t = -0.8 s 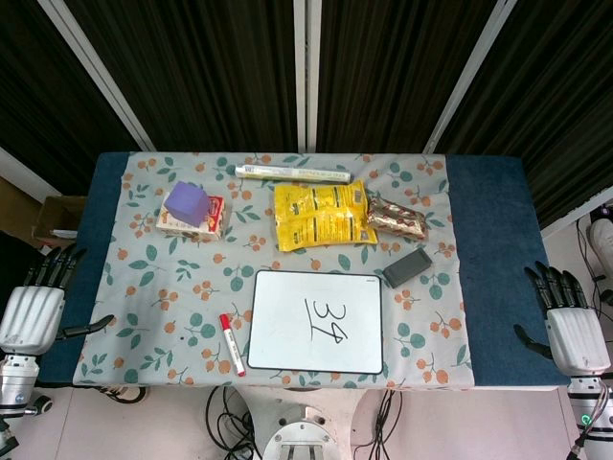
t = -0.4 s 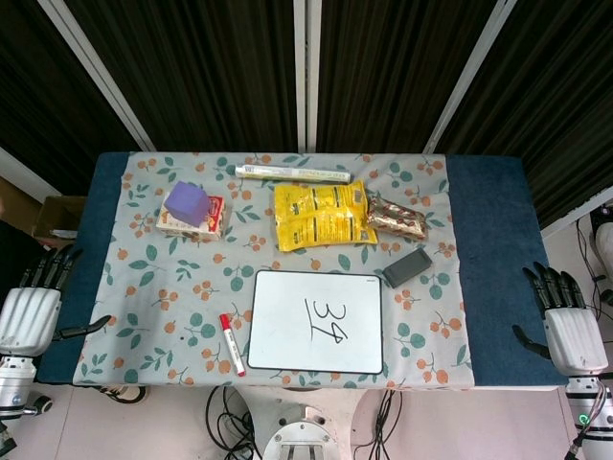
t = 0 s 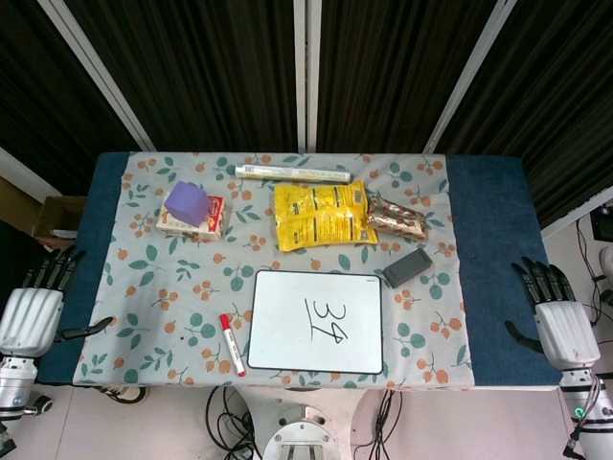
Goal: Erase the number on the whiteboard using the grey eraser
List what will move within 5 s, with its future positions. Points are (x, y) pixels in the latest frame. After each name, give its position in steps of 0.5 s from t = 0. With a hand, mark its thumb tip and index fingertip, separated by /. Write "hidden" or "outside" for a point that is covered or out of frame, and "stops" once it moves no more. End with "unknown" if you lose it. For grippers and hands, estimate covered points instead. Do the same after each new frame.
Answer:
grey eraser: (407, 267) (407, 267) (407, 267) (407, 267) (407, 268) (407, 269) (407, 267) (399, 269) (373, 304) (357, 332) (347, 335)
left robot hand: (112, 318)/(84, 251) (110, 319)/(82, 253) (109, 316)/(81, 250) (110, 315)/(82, 250) (110, 315)/(82, 250) (109, 315)/(82, 250) (109, 315)/(83, 251) (109, 316)/(83, 252) (105, 317)/(75, 253) (98, 317)/(69, 254) (95, 318)/(66, 254)
right robot hand: (506, 322)/(511, 264) (449, 287)/(429, 238) (418, 282)/(394, 240) (411, 282)/(392, 253) (409, 282)/(394, 257) (408, 283)/(395, 260) (406, 280)/(394, 257) (399, 283)/(386, 260) (376, 316)/(359, 294) (363, 344)/(340, 324) (353, 347)/(328, 327)

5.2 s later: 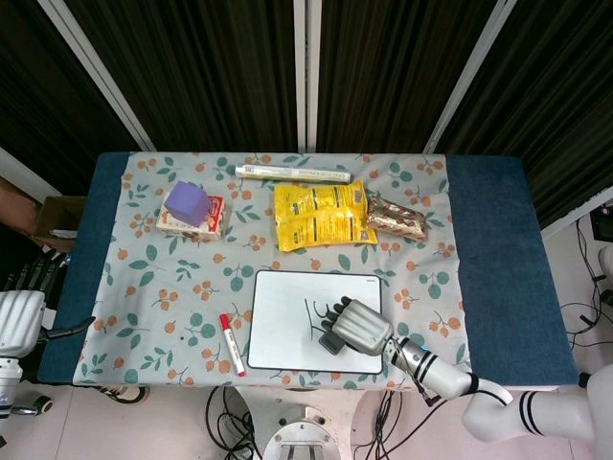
grey eraser: (341, 333) (317, 321) (304, 299) (330, 305) (345, 331) (335, 349) (307, 328) (299, 305) (329, 271) (435, 272) (441, 276)
left robot hand: (95, 318)/(66, 254) (87, 317)/(56, 254) (81, 317)/(50, 254) (86, 317)/(56, 254) (90, 316)/(60, 252) (90, 314)/(59, 249) (84, 315)/(53, 251) (80, 315)/(48, 251) (77, 315)/(43, 251) (89, 313)/(57, 246) (91, 314)/(60, 247)
right robot hand: (348, 345)/(322, 325) (324, 333)/(299, 312) (310, 311)/(286, 289) (337, 317)/(314, 298) (352, 343)/(329, 323) (341, 360)/(317, 341) (314, 340)/(290, 320) (306, 317)/(283, 296) (331, 285)/(313, 261) (433, 286)/(422, 260) (459, 295)/(454, 258)

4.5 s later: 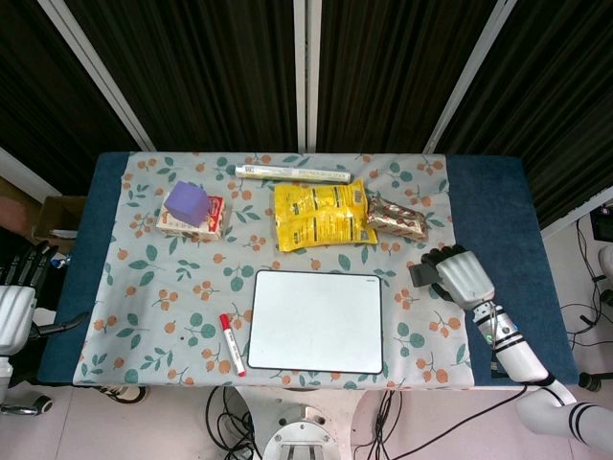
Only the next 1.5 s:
grey eraser: (435, 272) (441, 276) (447, 279) (453, 283)
right robot hand: (433, 286)/(422, 260) (459, 295)/(454, 258) (485, 305)/(486, 257) (511, 314)/(517, 255)

